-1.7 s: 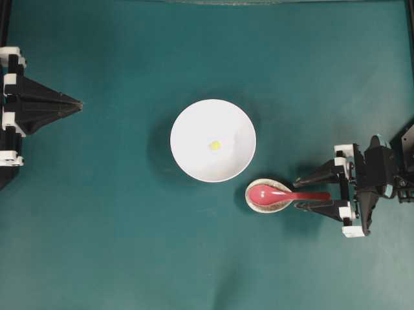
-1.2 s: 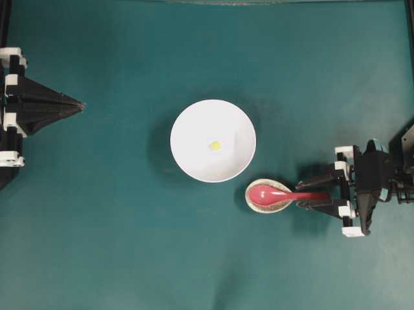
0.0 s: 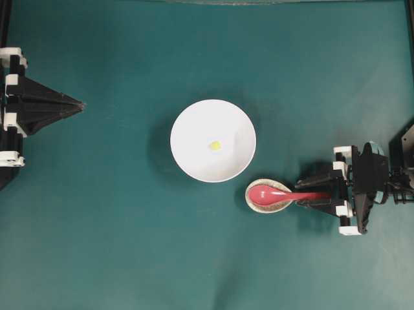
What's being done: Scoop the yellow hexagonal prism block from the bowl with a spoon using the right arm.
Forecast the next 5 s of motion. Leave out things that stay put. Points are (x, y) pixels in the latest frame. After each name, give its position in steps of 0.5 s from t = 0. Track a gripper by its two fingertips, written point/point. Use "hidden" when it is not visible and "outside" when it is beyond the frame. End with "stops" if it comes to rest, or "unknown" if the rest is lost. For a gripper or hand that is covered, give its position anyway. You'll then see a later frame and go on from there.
red spoon: (283, 196) (283, 196) (283, 196) (283, 196) (283, 196) (283, 195) (283, 195) (282, 196) (269, 182) (256, 166) (243, 144)
robot's right gripper: (300, 209)/(299, 178) (299, 209)/(298, 177) (300, 208)/(299, 177) (300, 208)/(298, 177) (300, 209)/(298, 178) (299, 210)/(297, 178) (298, 204)/(297, 183) (299, 206)/(297, 184) (295, 195)/(295, 174) (274, 174)/(275, 153) (263, 150)/(267, 129)

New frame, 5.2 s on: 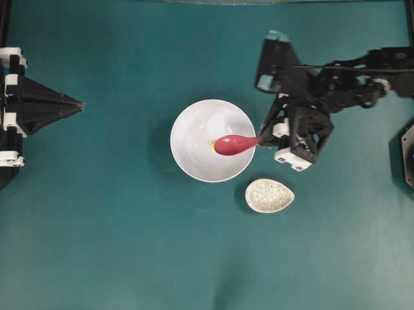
red spoon: (243, 144) (240, 138) (241, 146) (228, 145) (216, 142) (208, 137) (217, 132) (231, 135) (241, 142) (235, 146) (232, 146)
yellow hexagonal block: (215, 145) (215, 145) (215, 145) (206, 140) (206, 140) (212, 143) stops
robot's right gripper: (261, 148)/(264, 128) (254, 142)/(259, 122) (253, 149)/(258, 129) (240, 149)/(245, 130) (221, 143)/(227, 124) (215, 140)/(220, 120) (226, 132)/(232, 111) (256, 142)/(262, 121) (253, 145)/(261, 125) (247, 149)/(255, 130) (243, 149)/(251, 130)

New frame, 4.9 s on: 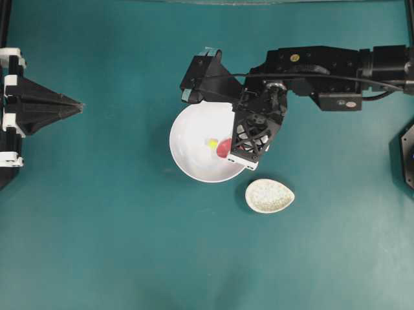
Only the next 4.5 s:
red spoon: (234, 147) (224, 144) (208, 140) (206, 135) (204, 130) (201, 125) (208, 120) (216, 114) (223, 108) (224, 107)
yellow hexagonal block: (212, 143) (204, 140) (188, 136) (186, 131) (184, 127) (181, 123) (189, 117) (197, 111) (205, 105) (206, 105)
robot's right gripper: (245, 150)/(252, 131) (235, 147)/(243, 128) (217, 142)/(225, 123) (205, 138)/(213, 119) (205, 135)/(213, 117) (214, 132)/(221, 113) (234, 122)/(240, 102) (247, 120)/(253, 98) stops

